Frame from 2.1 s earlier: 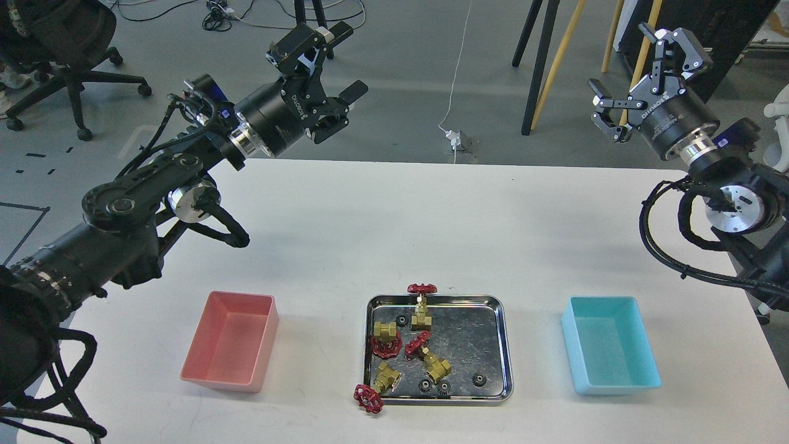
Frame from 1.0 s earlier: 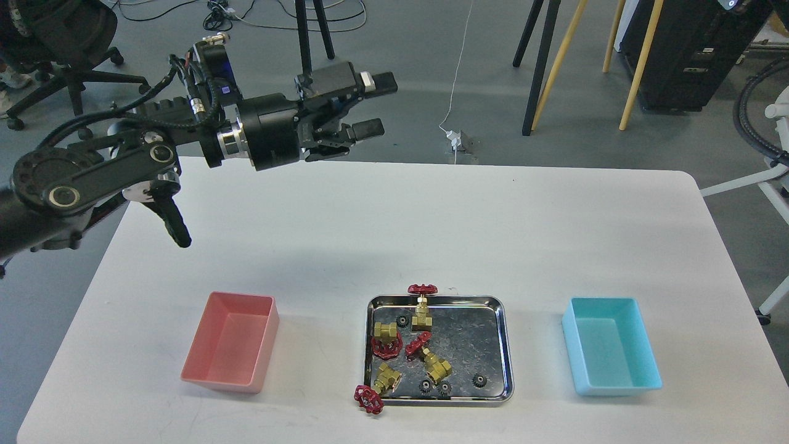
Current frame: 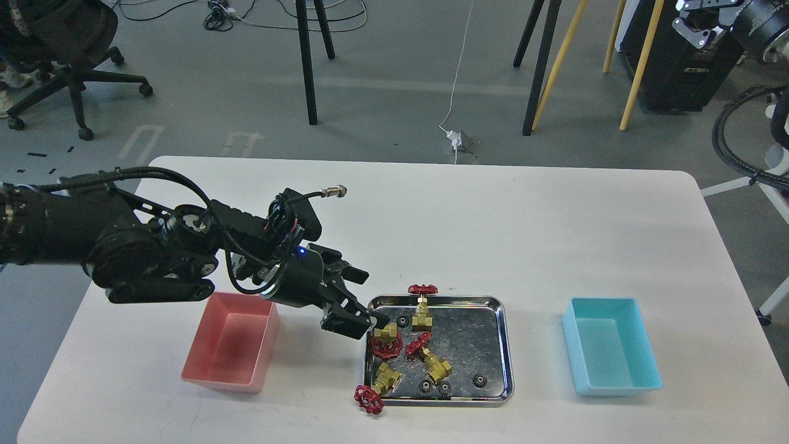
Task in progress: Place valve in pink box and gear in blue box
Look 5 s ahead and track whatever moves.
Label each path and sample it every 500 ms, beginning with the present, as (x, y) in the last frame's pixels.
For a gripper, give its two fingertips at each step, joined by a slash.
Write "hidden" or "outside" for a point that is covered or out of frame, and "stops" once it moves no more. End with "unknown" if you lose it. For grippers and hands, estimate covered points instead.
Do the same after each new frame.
brass valve with red handwheel: (386, 340) (386, 340) (386, 340) (386, 340) (386, 340) (387, 339) (387, 330) (361, 303) (288, 285) (247, 320) (243, 328)
robot's left gripper: (379, 323)/(358, 283) (385, 336)/(365, 300) (385, 350)/(367, 316) (390, 348)/(375, 319) (389, 341)/(380, 323) (388, 338)/(382, 326) (385, 323)/(380, 313) (367, 291)/(362, 283) (278, 277)/(271, 270) (233, 313)/(226, 306) (227, 321)/(219, 312)
robot's right gripper: outside outside outside/(672, 1) outside outside/(672, 6) outside/(673, 6) outside/(673, 8) outside/(676, 5) outside outside outside

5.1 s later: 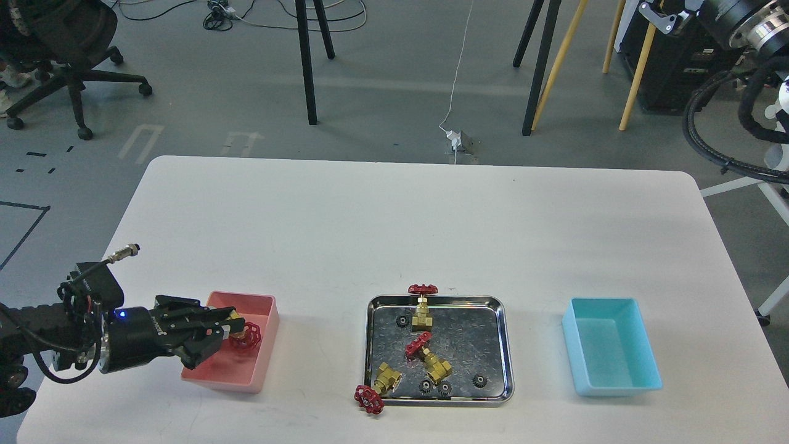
robot's left gripper: (234, 326)/(225, 316) (234, 326)/(214, 305) (247, 195)/(223, 195) (327, 22)/(350, 74) (402, 102)/(412, 147) stops
robot's right gripper: outside outside outside/(582, 34) (471, 230)/(511, 217) (476, 344)/(499, 310) (471, 386)/(480, 349) (478, 389)/(484, 358) (470, 383)/(476, 355) (475, 389)/(480, 361) stops

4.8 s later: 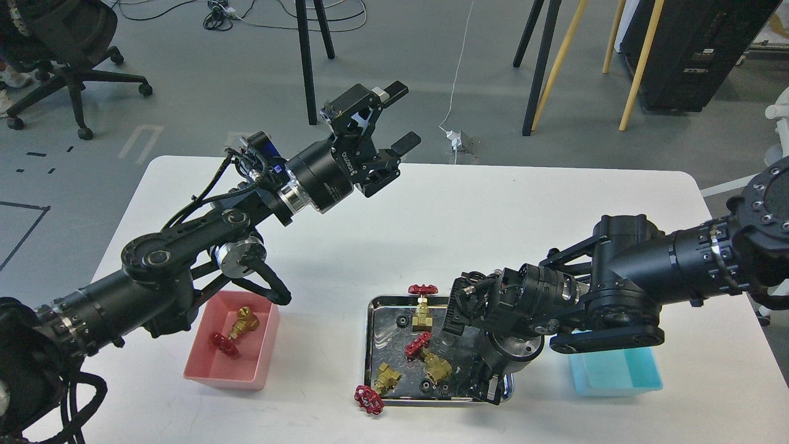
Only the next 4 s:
small black gear: hidden hidden hidden hidden (534, 300) (588, 311) (614, 326) (589, 365) (588, 375)
robot's left gripper: (401, 104)/(412, 149) (396, 101)/(408, 147) (395, 101)/(408, 147) (395, 102)/(408, 148) (395, 102)/(408, 148) (395, 102)/(408, 148) (395, 102)/(408, 148) (390, 93)/(404, 139) (246, 2)/(284, 51)
robot's right gripper: (473, 386)/(477, 362) (473, 390)/(477, 367) (475, 381)/(476, 374) (473, 372)/(474, 368) (494, 310)/(495, 307) (577, 300)/(579, 297) (598, 327)/(611, 309) (569, 253)/(611, 234) outside/(576, 14)

